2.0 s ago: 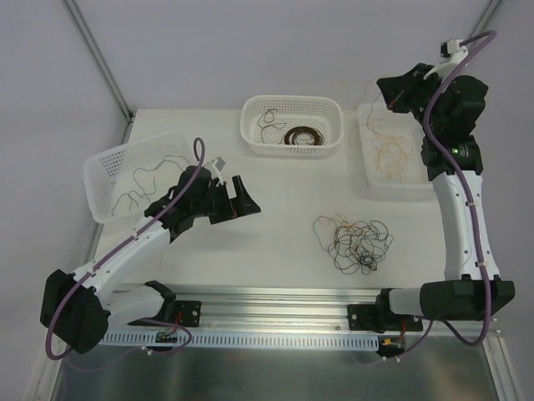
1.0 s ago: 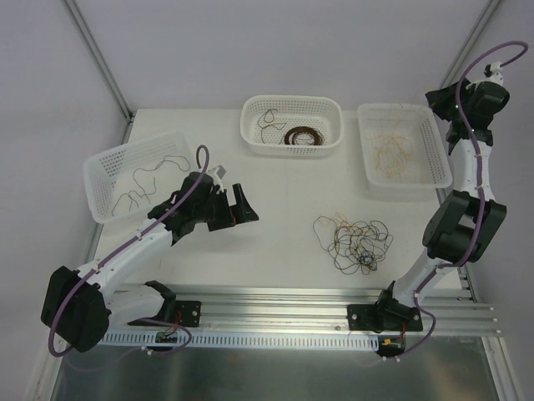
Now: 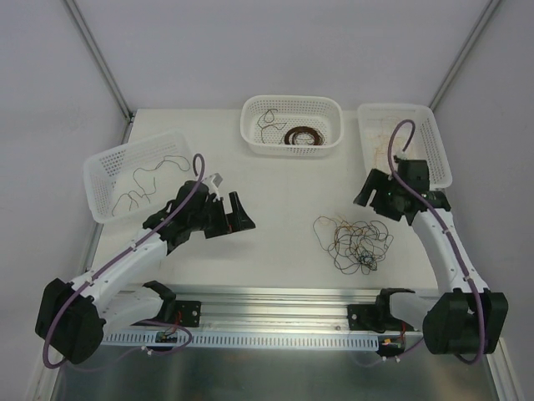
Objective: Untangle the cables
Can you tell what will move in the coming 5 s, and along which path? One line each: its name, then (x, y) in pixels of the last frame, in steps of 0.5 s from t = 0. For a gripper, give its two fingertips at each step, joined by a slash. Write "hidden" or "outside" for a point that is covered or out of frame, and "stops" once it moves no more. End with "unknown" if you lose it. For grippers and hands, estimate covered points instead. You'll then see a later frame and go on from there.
thin orange cable: (350, 235) (312, 234) (286, 232) (279, 231) (279, 230) (290, 196) (307, 164) (327, 144) (320, 159) (299, 189) (299, 187)
thin dark brown cable: (359, 246) (320, 245) (293, 241) (286, 239) (286, 239) (288, 215) (287, 198) (290, 183) (294, 196) (294, 225) (294, 221)
thin black cable: (349, 242) (310, 242) (284, 239) (278, 238) (278, 238) (273, 222) (261, 209) (247, 202) (250, 213) (261, 232) (263, 230)
dark cable tangle: (360, 246) (321, 246) (294, 242) (287, 240) (287, 240) (289, 217) (288, 201) (292, 185) (297, 197) (297, 226) (297, 222)
robot's left gripper: (231, 230)/(254, 225) (229, 234)/(252, 227) (229, 238)/(251, 230) (236, 238)/(257, 232) (243, 244)/(257, 240) (247, 241)/(248, 241) (219, 234)/(220, 234) (179, 228)/(180, 227) (189, 229)/(195, 225) (211, 218)/(233, 214) (257, 210)/(277, 216)
robot's right gripper: (356, 201)/(378, 210) (305, 244)/(325, 245) (279, 221)/(297, 216) (269, 212)/(282, 208) (271, 209)/(271, 209) (282, 169)/(282, 169) (364, 110)/(364, 110) (403, 91)/(403, 91) (335, 121)/(335, 121) (306, 153)/(306, 153) (300, 155)/(300, 155)

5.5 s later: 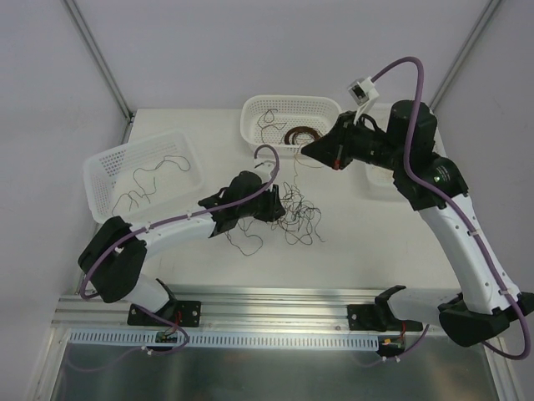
thin orange cable: (299, 185) (308, 168) (316, 157) (333, 151) (380, 150) (376, 160) (378, 141) (397, 101) (404, 101) (403, 118) (402, 136)
thin dark brown cable: (294, 217) (261, 216) (229, 224) (218, 231) (183, 226) (205, 231) (215, 238) stops
thin black cable: (264, 229) (244, 222) (215, 228) (202, 235) (172, 234) (191, 239) (199, 242) stops
dark cable tangle: (297, 218) (263, 218) (230, 225) (218, 232) (183, 227) (208, 231) (219, 238) stops
robot's left gripper: (280, 210)/(285, 211) (253, 215)/(254, 215) (201, 223)/(202, 223) (191, 231)/(192, 231) (166, 214)/(167, 213) (202, 222)/(203, 222) (208, 230)/(231, 227) (203, 225)/(229, 226) (204, 228)/(230, 230) (207, 225)/(233, 226) (209, 229)/(234, 229)
robot's right gripper: (303, 149)/(303, 149) (346, 126)/(346, 126) (391, 103)/(391, 103) (419, 105)/(419, 105) (442, 113)/(442, 113) (413, 118)/(413, 118) (392, 88)/(392, 88) (444, 10)/(444, 10) (441, 20)/(441, 20) (469, 10)/(469, 10) (438, 86)/(439, 87)

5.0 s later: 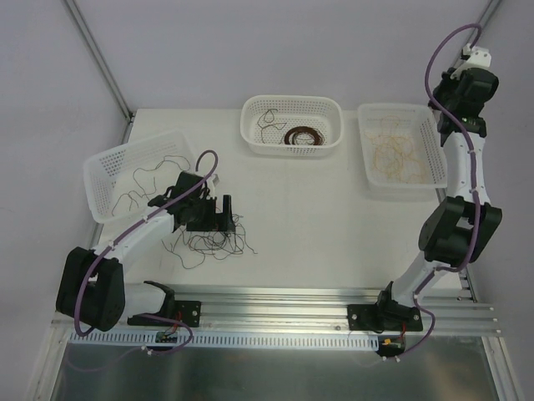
thin orange cable: (402, 137) (392, 153) stops
thin dark brown cable: (215, 239) (215, 239) (215, 239) (215, 239) (251, 236) (250, 235) (239, 235) stops
thin black cable: (199, 243) (199, 243) (199, 243) (199, 243) (230, 241) (230, 243) (218, 248) stops
dark cable tangle: (219, 239) (219, 239) (219, 239) (219, 239) (255, 236) (253, 235) (242, 234) stops
robot's left gripper: (209, 229)/(235, 229) (209, 230)/(235, 230) (209, 229)/(235, 227) (207, 228)/(232, 221) (251, 230)/(275, 224) (234, 229)/(259, 221) (222, 220)/(247, 219) (215, 226)/(231, 222) (211, 210)/(225, 207) (218, 217)/(226, 217) (222, 225)/(227, 226)
robot's right gripper: (435, 91)/(436, 91) (393, 143)/(396, 144) (381, 127)/(403, 137) (339, 161)/(367, 163) (328, 212)/(355, 211) (326, 224)/(351, 222) (291, 224)/(316, 219) (275, 219)/(297, 210) stops

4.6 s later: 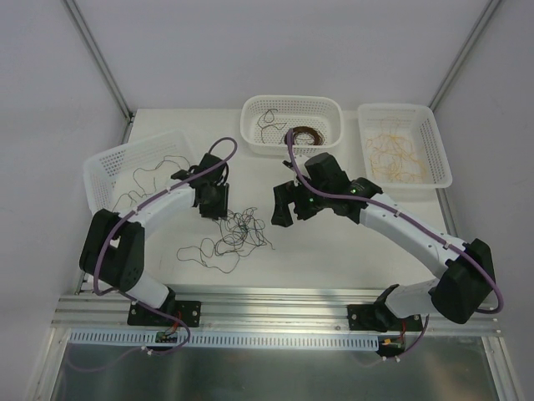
thin dark brown cable: (239, 235) (239, 235) (249, 221) (256, 211) (254, 190) (252, 167) (261, 160) (254, 156) (285, 174) (296, 179) (290, 187)
thin black cable: (218, 248) (218, 248) (226, 241) (238, 232) (245, 226) (257, 217) (297, 209) (301, 209) (298, 217) (298, 219) (291, 222)
dark cable tangle: (242, 234) (242, 234) (251, 225) (257, 220) (262, 214) (272, 207) (311, 203) (316, 205) (313, 217) (313, 221) (305, 225)
robot's left gripper: (218, 218)/(226, 218) (224, 226)/(226, 226) (243, 199)/(244, 199) (260, 178)/(261, 178) (264, 162)/(265, 162) (216, 108)/(217, 108) (188, 93)/(189, 92) (154, 87)/(155, 87) (254, 120)/(255, 120) (264, 120)/(265, 120) (256, 122)/(259, 122)
robot's right gripper: (273, 221)/(294, 211) (273, 223)/(294, 212) (266, 222)/(285, 214) (263, 206)/(281, 204) (259, 212)/(271, 215) (295, 215)/(296, 215) (351, 210)/(351, 210) (374, 212)/(374, 212) (347, 204)/(365, 208) (306, 202)/(322, 196) (304, 208)/(304, 208)

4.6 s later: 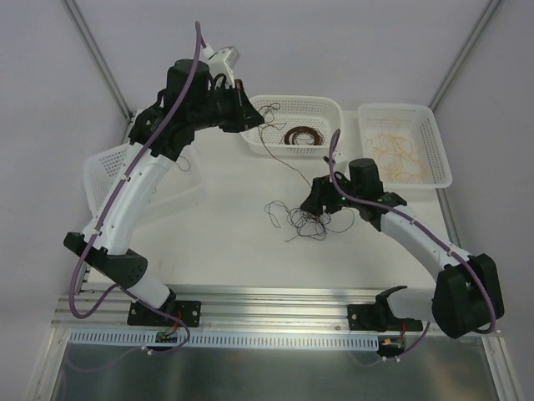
thin dark brown cable: (296, 178) (288, 190) (309, 187) (301, 199) (303, 197) (294, 187) (301, 190) (312, 201) (311, 136) (299, 116) (301, 101)
thin black cable: (298, 219) (288, 223) (303, 199) (286, 219) (294, 214) (286, 207) (290, 208) (303, 226) stops
dark cable tangle: (313, 221) (302, 226) (310, 193) (301, 206) (303, 204) (291, 196) (306, 204) (334, 226) stops
robot's left gripper: (263, 119)/(264, 119) (251, 130)/(260, 130) (255, 172)/(273, 178) (283, 183)/(296, 196) (296, 187)/(301, 193) (263, 191)/(264, 191) (245, 194)/(249, 194) (240, 193)/(261, 202) (245, 199)/(266, 206) (238, 221)/(261, 223) (236, 230)/(260, 232)
robot's right gripper: (301, 206)/(315, 201) (303, 197)/(303, 197) (304, 163)/(304, 163) (300, 168)/(300, 168) (290, 171)/(290, 171) (318, 162)/(318, 162) (322, 158)/(322, 158) (305, 156)/(305, 156) (312, 103)/(312, 103) (305, 62)/(305, 62) (304, 49)/(304, 49)

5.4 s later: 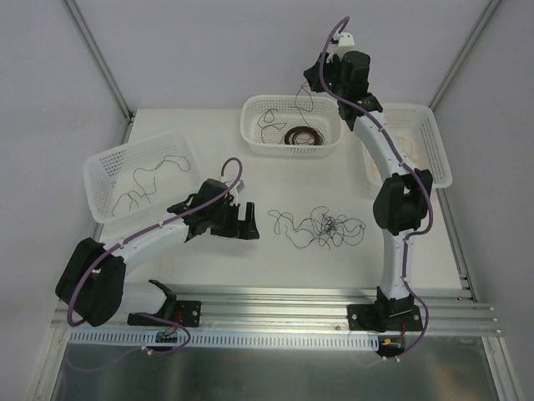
thin dark brown cable: (305, 117) (301, 131) stops
thin black cable: (304, 228) (304, 228) (304, 228) (304, 228) (303, 228) (294, 218) (225, 153) (157, 103) (179, 116) (168, 130) (165, 156)
dark cable tangle: (336, 229) (336, 229) (336, 229) (336, 229) (337, 230) (339, 235) (351, 240) (363, 245) stops
robot's left gripper: (234, 232)/(258, 235) (232, 233)/(256, 236) (240, 221)/(264, 224) (252, 212)/(276, 210) (271, 220)/(285, 217) (270, 204)/(271, 204) (187, 115)/(188, 115) (146, 79)/(148, 79) (149, 80)/(151, 80) (138, 97)/(139, 97) (140, 151)/(141, 150)
robot's right gripper: (305, 73)/(306, 73) (300, 111)/(314, 114) (312, 107)/(333, 109) (317, 184)/(338, 185) (309, 211)/(330, 209) (313, 228)/(325, 226) (335, 234)/(340, 234) (338, 236)/(347, 238) (332, 226)/(355, 229) stops

